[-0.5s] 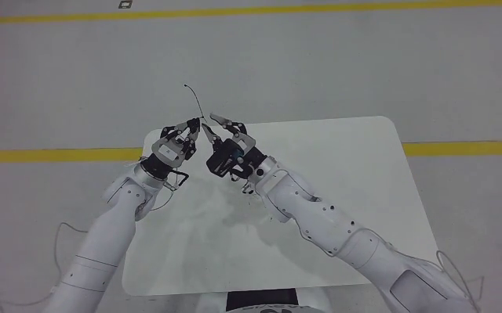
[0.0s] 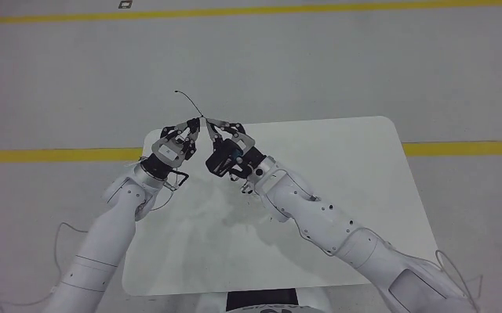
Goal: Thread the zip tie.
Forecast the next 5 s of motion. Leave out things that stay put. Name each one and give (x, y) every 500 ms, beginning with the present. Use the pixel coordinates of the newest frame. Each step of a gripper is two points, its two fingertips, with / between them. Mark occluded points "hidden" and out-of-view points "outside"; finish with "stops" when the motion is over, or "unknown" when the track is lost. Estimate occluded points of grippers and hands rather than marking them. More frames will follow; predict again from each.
thin black zip tie: (192, 103) (195, 106) (197, 110) (200, 113) (203, 116) (206, 120) (209, 123) (210, 126) (210, 129) stops
right gripper: (206, 120)/(206, 118) (208, 121)/(209, 119) (211, 122)/(212, 120) (214, 123)/(215, 122) (216, 127)/(217, 125) (218, 130)/(219, 128) (218, 134)/(219, 133) (218, 136)/(219, 134) (217, 139)/(218, 137) (218, 141)/(218, 139) (218, 143)/(219, 141)

